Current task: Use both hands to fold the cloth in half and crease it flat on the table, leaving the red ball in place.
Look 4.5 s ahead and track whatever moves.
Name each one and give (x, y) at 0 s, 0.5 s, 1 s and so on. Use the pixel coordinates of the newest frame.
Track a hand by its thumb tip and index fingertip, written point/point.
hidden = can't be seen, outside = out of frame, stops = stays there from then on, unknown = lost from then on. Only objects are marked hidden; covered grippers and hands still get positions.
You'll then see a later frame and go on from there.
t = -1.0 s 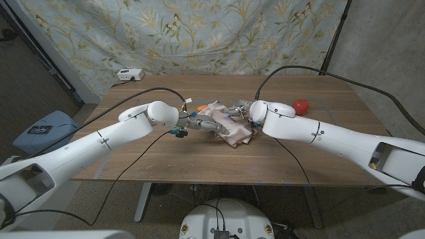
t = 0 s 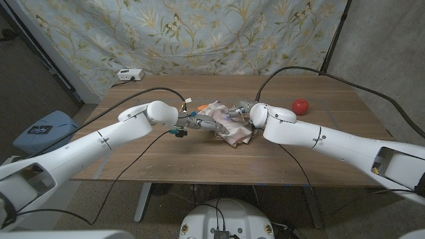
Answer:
left robot hand: (216, 133)/(229, 133) (217, 133)/(230, 132) (218, 133)/(230, 132) (218, 133)/(230, 132) (218, 133)/(230, 132) (216, 131)/(228, 131) (213, 129)/(226, 127) (211, 125)/(224, 124) (209, 123)/(224, 121) (207, 118)/(223, 115)
right robot hand: (230, 119)/(222, 112) (230, 114)/(221, 108) (234, 118)/(226, 112) (236, 125)/(228, 119) (232, 132)/(224, 126) (230, 133)/(221, 127) (228, 129)/(220, 123) (229, 125)/(220, 118) (230, 122)/(221, 114) (233, 119)/(222, 110)

